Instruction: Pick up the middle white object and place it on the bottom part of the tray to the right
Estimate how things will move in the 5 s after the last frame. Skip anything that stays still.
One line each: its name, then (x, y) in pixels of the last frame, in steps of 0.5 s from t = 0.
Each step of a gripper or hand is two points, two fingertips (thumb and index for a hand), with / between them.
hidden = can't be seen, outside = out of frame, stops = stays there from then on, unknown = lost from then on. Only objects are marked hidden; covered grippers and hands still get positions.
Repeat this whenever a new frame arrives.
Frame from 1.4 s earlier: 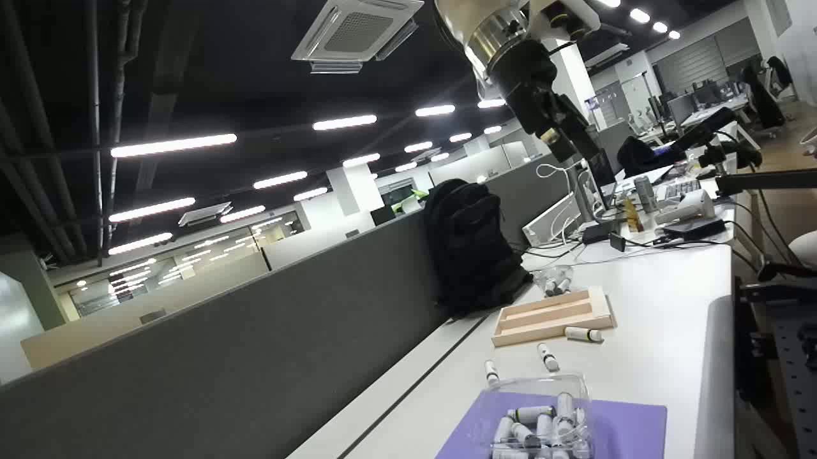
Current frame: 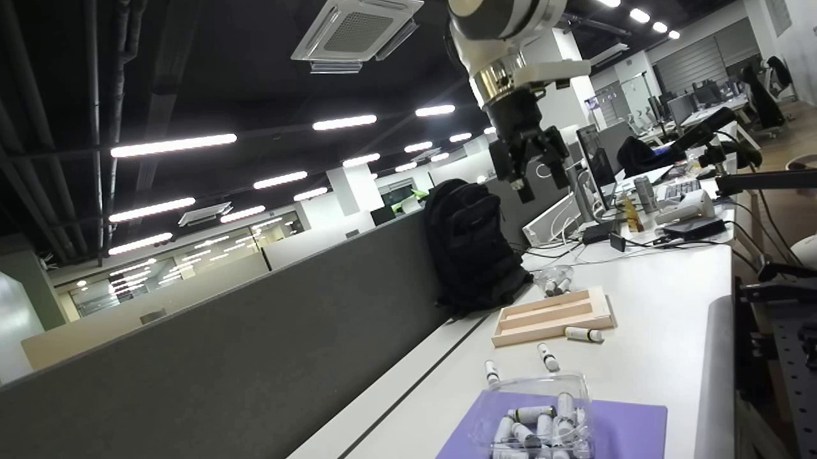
white cylinder with dark band: (549, 358) (549, 358) (549, 358) (549, 358) (549, 358) (549, 358) (549, 358) (549, 358) (548, 358) (544, 354) (537, 313)
human hand: outside outside (800, 140)/(783, 153) outside outside (814, 138)/(804, 152) outside outside outside (813, 119)/(800, 130) (791, 116)/(774, 129)
gripper: (561, 188)/(530, 202) (576, 237)/(540, 255) (570, 247)/(531, 262) (556, 289)/(518, 300) (543, 337)/(506, 345) (551, 349)/(513, 358) (552, 348)/(514, 357) (567, 351)/(528, 361) (559, 350)/(537, 353) (551, 346)/(539, 347) (544, 307)/(533, 307)

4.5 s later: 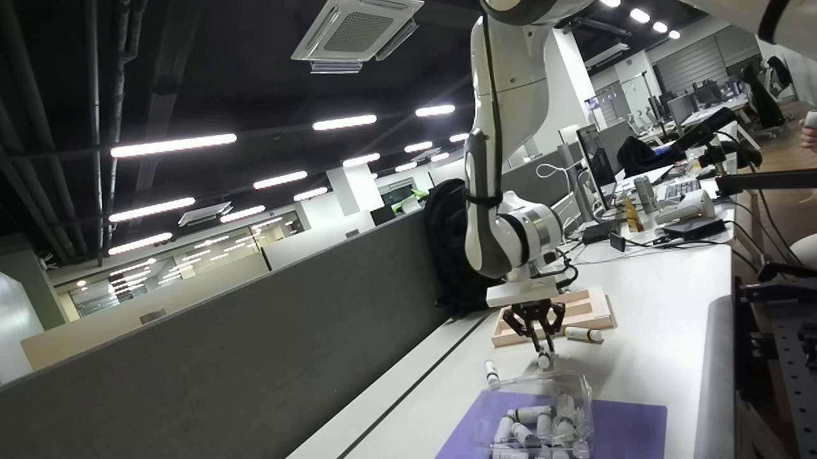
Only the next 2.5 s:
white cylinder with dark band: (545, 357) (536, 315) (551, 291) (550, 301) (548, 312) (546, 320)
human hand: (814, 120)/(802, 130) (792, 114)/(775, 127) (777, 143)/(761, 156) (777, 136)/(760, 149) (776, 128)/(759, 143) (775, 122)/(758, 138)
gripper: (551, 347)/(540, 348) (543, 310)/(533, 310) (559, 288)/(549, 287) (552, 302)/(543, 302) (551, 309)/(535, 307) (551, 301)/(522, 298)

